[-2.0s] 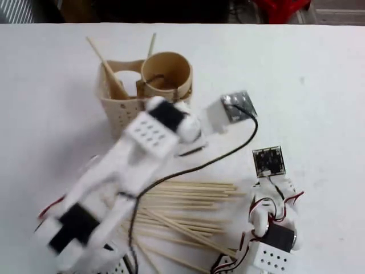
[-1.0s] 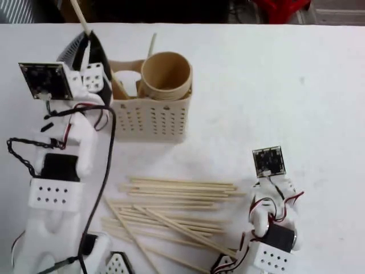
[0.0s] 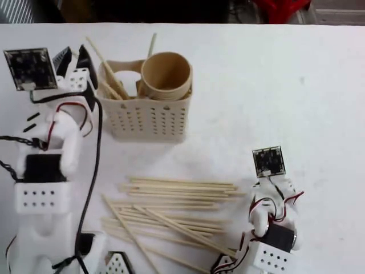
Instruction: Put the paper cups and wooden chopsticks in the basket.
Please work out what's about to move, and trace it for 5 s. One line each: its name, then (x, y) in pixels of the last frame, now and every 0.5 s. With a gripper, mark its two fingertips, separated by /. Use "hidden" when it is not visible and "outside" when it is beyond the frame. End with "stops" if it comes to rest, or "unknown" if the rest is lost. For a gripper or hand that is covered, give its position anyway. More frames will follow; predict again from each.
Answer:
wooden chopstick: (109, 91) (109, 98) stops
wooden chopstick: (182, 182) (182, 182) (182, 182) (182, 182) (182, 184) (182, 183) (181, 179) (181, 169) (183, 153) (162, 123) (127, 84)
left gripper: (68, 47)/(82, 45) (98, 84)/(110, 88) (165, 146)/(171, 159) (176, 166)/(179, 178) (177, 175)/(179, 186) (179, 177)/(180, 186) (183, 176)/(183, 182) (184, 167)/(185, 171) (185, 150)/(186, 155) (161, 117)/(166, 120) (120, 72)/(131, 73)

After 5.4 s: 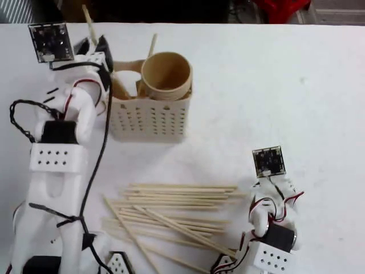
wooden chopstick: (98, 53) (124, 68) (140, 78) stops
wooden chopstick: (184, 187) (184, 187) (184, 187) (184, 187) (184, 187) (184, 187) (182, 182) (179, 174) (176, 168) (176, 163) (178, 158)
wooden chopstick: (185, 230) (185, 230) (185, 230) (185, 230) (185, 230) (188, 221) (194, 189) (196, 162) stops
wooden chopstick: (178, 191) (178, 191) (178, 191) (178, 191) (178, 191) (178, 191) (177, 187) (175, 178) (173, 172) stops
wooden chopstick: (178, 195) (178, 195) (178, 195) (178, 195) (178, 195) (178, 195) (178, 191) (178, 181) (178, 175) stops
wooden chopstick: (177, 218) (177, 218) (177, 218) (177, 218) (177, 218) (180, 214) (187, 200) (192, 189) (194, 191) (194, 187) (194, 187)
left gripper: (88, 37)/(103, 35) (114, 103)/(125, 111) (141, 161)/(145, 175) (161, 197)/(159, 211) (170, 210)/(167, 223) (174, 205)/(172, 216) (172, 189)/(171, 198) (165, 172)/(165, 181) (164, 165)/(165, 174) (186, 147)/(186, 158) (191, 144)/(192, 154)

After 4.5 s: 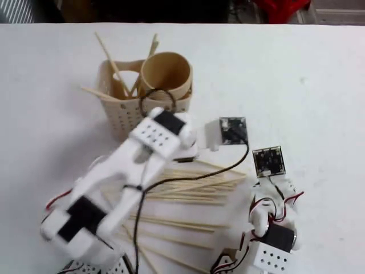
wooden chopstick: (176, 163) (178, 158) (181, 153) (182, 150) (184, 149) (194, 140) hidden hidden hidden (100, 50) (105, 75)
left gripper: (186, 147)/(186, 158) (191, 144)/(192, 154) (196, 141)/(198, 151) (199, 139)/(202, 148) (199, 142)/(202, 146) (212, 132)/(213, 137) (191, 87)/(194, 91) (155, 60)/(159, 62) (116, 38)/(122, 38) (86, 31)/(96, 30) (70, 46)/(90, 46)

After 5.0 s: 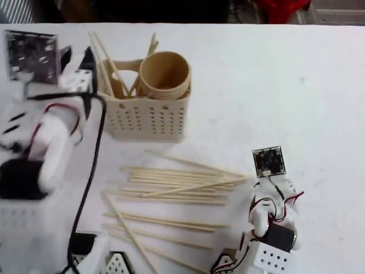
wooden chopstick: (196, 163) (196, 163) (196, 163) (196, 163) (195, 164) (200, 146) (169, 104) (129, 58) (102, 46) (103, 64) (109, 73)
left gripper: (70, 46)/(90, 46) (157, 123)/(165, 137) (179, 143)/(184, 157) (194, 157)/(195, 169) (195, 161)/(196, 167) (199, 143)/(200, 148) (167, 96)/(170, 99) (126, 43)/(132, 44) (98, 36)/(108, 36) (81, 42)/(96, 42) (94, 75)/(111, 80)

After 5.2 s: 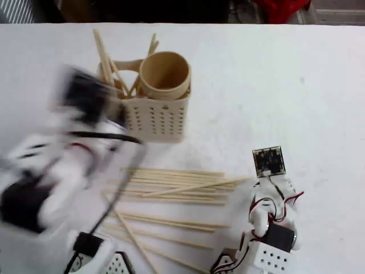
wooden chopstick: (173, 172) (173, 172) (173, 172) (173, 168) (173, 156) (160, 119) (119, 64) (95, 47) (97, 64) (102, 85) (106, 97)
left gripper: (107, 97)/(123, 106) (141, 130)/(150, 140) (174, 164)/(177, 175) (178, 166)/(179, 171) (176, 153)/(177, 158) (161, 115)/(165, 119) (116, 56)/(123, 58) (90, 42)/(97, 42) (112, 79)/(118, 82) (151, 130)/(155, 140) (176, 162)/(179, 173)

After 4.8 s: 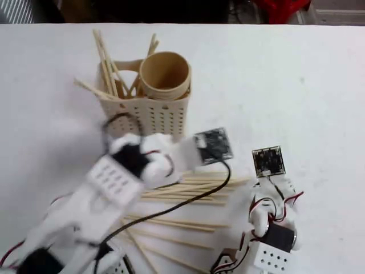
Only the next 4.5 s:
wooden chopstick: (178, 174) (178, 171) (178, 168) (180, 150) (137, 88) (105, 37) (117, 52) (132, 70) stops
left gripper: (174, 161)/(177, 174) (180, 163)/(182, 172) (186, 164)/(188, 169) (185, 146)/(187, 150) (140, 79)/(146, 83) (101, 24)/(108, 24) (103, 29)/(115, 29) (114, 55)/(131, 58) (142, 104)/(153, 111) (170, 153)/(174, 164)

